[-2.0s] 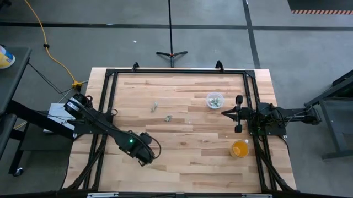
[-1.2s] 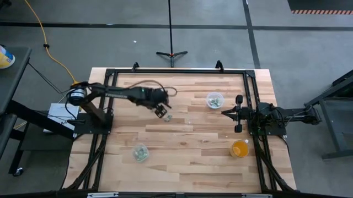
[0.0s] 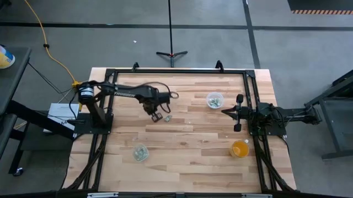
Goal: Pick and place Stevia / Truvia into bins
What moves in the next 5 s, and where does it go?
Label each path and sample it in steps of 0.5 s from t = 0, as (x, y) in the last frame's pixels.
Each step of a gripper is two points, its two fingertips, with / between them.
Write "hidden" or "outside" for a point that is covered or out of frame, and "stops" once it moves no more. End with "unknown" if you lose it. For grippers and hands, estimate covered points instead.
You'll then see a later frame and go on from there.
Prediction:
green and white sweetener packet: hidden hidden hidden (141, 151) (141, 151) (141, 151) (141, 151) (141, 151) hidden hidden (144, 141)
green and white sweetener packet: (168, 118) (168, 118) (168, 118) hidden hidden hidden hidden hidden hidden hidden (145, 141)
clear square plastic bin: (141, 153) (141, 153) (141, 153) (141, 153) (141, 153) (141, 153) (141, 153) (141, 153) (141, 153) hidden (144, 140)
robot's left gripper: (151, 111)/(152, 112) (143, 142)/(144, 143) (139, 144)/(143, 150) (163, 116)/(168, 126) (166, 109)/(172, 116) (167, 112)/(171, 118) (171, 115)/(171, 116) (151, 140)/(151, 141) (140, 144)/(142, 147) (153, 126)/(155, 131) (174, 114)/(175, 119)

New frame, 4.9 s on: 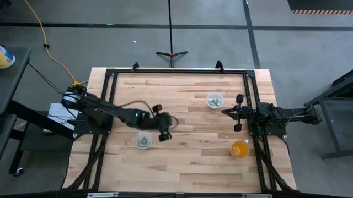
robot's left gripper: (171, 118)/(173, 124) (172, 111)/(172, 112) (150, 110)/(150, 111) (143, 112)/(143, 112) (140, 115)/(140, 116) stops

